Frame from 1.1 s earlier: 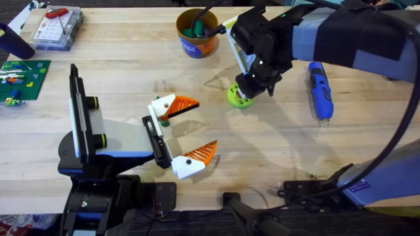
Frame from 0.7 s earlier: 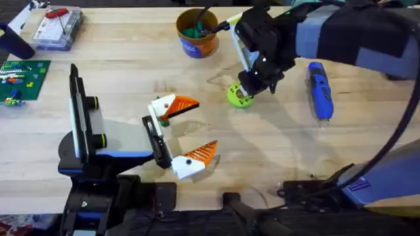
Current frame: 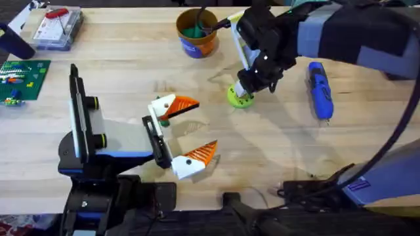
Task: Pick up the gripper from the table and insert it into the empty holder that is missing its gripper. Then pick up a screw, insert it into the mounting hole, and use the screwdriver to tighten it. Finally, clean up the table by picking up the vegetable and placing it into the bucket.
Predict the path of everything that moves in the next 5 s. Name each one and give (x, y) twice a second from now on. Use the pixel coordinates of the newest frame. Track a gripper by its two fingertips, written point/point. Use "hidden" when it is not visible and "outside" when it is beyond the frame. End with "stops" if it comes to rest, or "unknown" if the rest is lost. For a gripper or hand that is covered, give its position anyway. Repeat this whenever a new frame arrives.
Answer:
robot's right gripper: (247, 93)/(255, 89) (246, 96)/(274, 83) (252, 106)/(279, 95) (245, 108)/(271, 97) (247, 102)/(262, 96) (249, 101)/(259, 98) (249, 101)/(258, 98) (249, 99)/(257, 96) stops

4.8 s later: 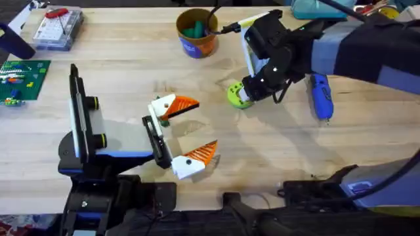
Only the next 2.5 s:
robot's right gripper: (251, 97)/(254, 96) (252, 97)/(253, 96) (253, 96)/(253, 96) (259, 82)/(259, 82) (272, 51)/(272, 51) (227, 40)/(227, 40)

